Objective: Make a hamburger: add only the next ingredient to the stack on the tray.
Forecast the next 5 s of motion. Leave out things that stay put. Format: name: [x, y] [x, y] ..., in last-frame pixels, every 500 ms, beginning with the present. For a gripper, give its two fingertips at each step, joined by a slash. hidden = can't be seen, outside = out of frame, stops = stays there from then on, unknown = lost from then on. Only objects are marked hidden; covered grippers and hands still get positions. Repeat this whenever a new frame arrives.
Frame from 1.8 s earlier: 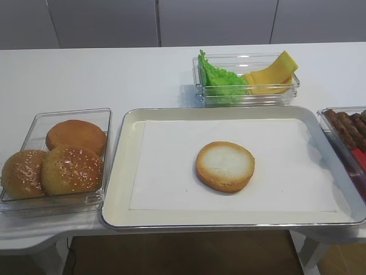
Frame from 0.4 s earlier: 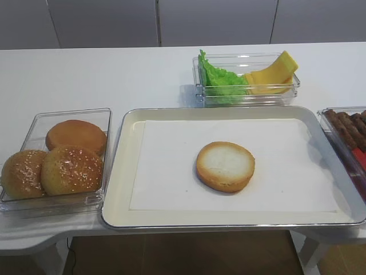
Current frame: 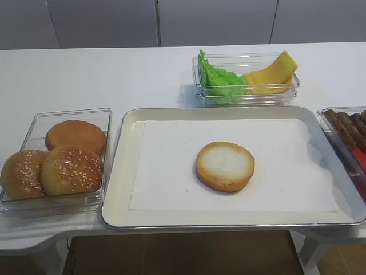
green lettuce leaf: [213, 73] [213, 73] [213, 73] [213, 73] [213, 73] [213, 73] [213, 74] [213, 74] [213, 73] [212, 68] [212, 60]
green lettuce leaf: [208, 73] [208, 73] [208, 73] [208, 73] [208, 73] [208, 73] [208, 74] [208, 74] [208, 72] [208, 66] [207, 59]
robot's right gripper: outside outside outside [314, 20]/[332, 25] [270, 17]/[285, 22] [217, 33]/[230, 36] [192, 49]/[204, 52] [196, 59]/[206, 61] [203, 61]/[203, 61] [207, 53]/[207, 53] [210, 39]/[210, 39]

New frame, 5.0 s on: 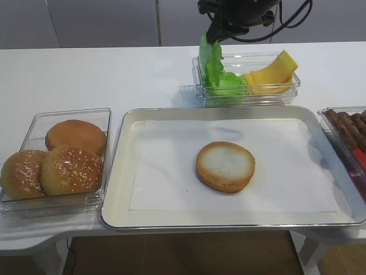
green lettuce leaf: [212, 60] [211, 63] [226, 50] [242, 37] [233, 57] [215, 68] [211, 70] [211, 71] [211, 72] [211, 71] [212, 67]
green lettuce leaf: [208, 59] [205, 62] [221, 51] [236, 40] [229, 59] [211, 69] [207, 71] [207, 72] [207, 73] [207, 73] [209, 68]
robot's right gripper: [209, 38]/[210, 38] [209, 51]/[210, 51] [229, 34]/[230, 34] [241, 10]/[242, 10] [235, 40]/[236, 40] [208, 55]/[209, 55] [204, 53]/[209, 54] [204, 53]/[209, 53] [205, 54]/[209, 55] [208, 56]/[208, 56] [209, 52]/[210, 52]

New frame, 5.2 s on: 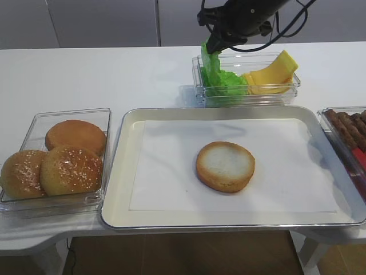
green lettuce leaf: [213, 66] [211, 72] [215, 70] [212, 73] [212, 74] [212, 73] [213, 68] [219, 40] [241, 43] [246, 73] [247, 106]
green lettuce leaf: [209, 67] [207, 73] [211, 70] [208, 73] [205, 73] stops
robot's right gripper: [210, 49]/[210, 49] [209, 57]/[210, 57] [214, 56]/[222, 57] [206, 53]/[220, 56] [208, 54]/[212, 55] [209, 54]/[209, 54] [210, 48]/[211, 48] [219, 15]/[219, 15] [242, 7]/[242, 7] [276, 74]/[277, 74] [279, 107]/[280, 107]

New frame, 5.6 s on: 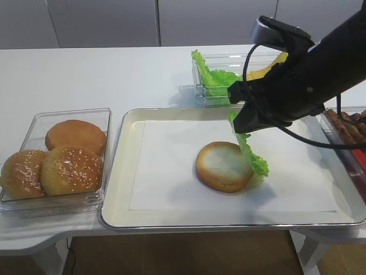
green lettuce leaf: [248, 146] [245, 152] [233, 158] stops
robot's right gripper: [238, 127]/[239, 127] [230, 133]/[231, 133] [209, 134]/[240, 139] [262, 128]/[289, 122] [318, 113]/[345, 108] outside outside outside outside outside outside

